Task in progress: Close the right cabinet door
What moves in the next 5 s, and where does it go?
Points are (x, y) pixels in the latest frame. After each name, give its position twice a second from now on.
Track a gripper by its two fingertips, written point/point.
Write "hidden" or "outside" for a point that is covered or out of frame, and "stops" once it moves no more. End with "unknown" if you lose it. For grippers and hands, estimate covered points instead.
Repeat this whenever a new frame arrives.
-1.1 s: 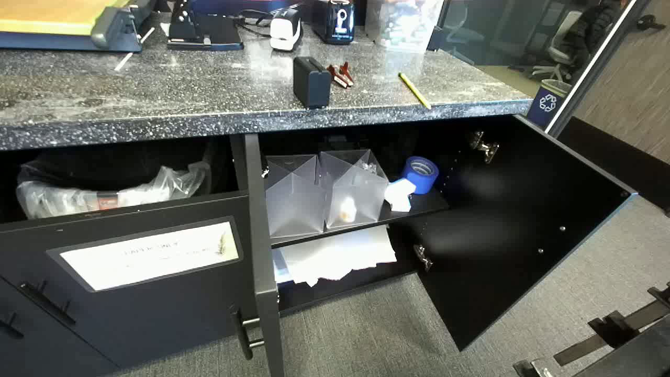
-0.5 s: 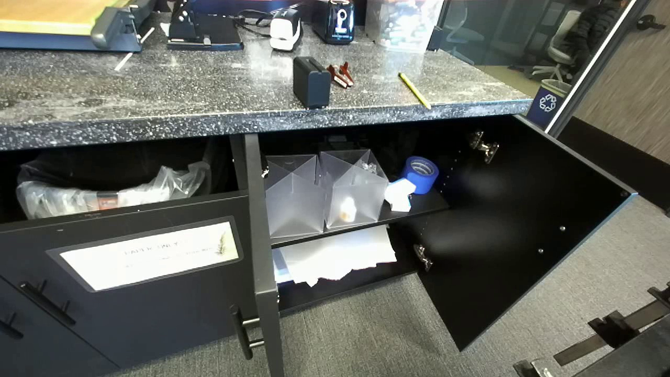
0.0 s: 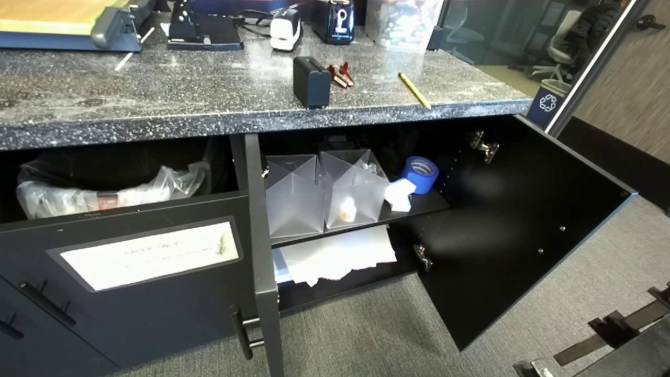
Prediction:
black cabinet door with bar handle: (510, 228) (510, 228) (510, 228) (510, 228) (507, 229) (502, 230) (494, 230) (480, 229) (464, 225) (442, 214) (427, 205)
black robot gripper: outside outside outside outside outside (586, 187)/(621, 196) (569, 189)/(600, 199) (536, 192)/(564, 202) (506, 195)/(539, 199) (475, 191)/(510, 192) (457, 186)/(492, 187)

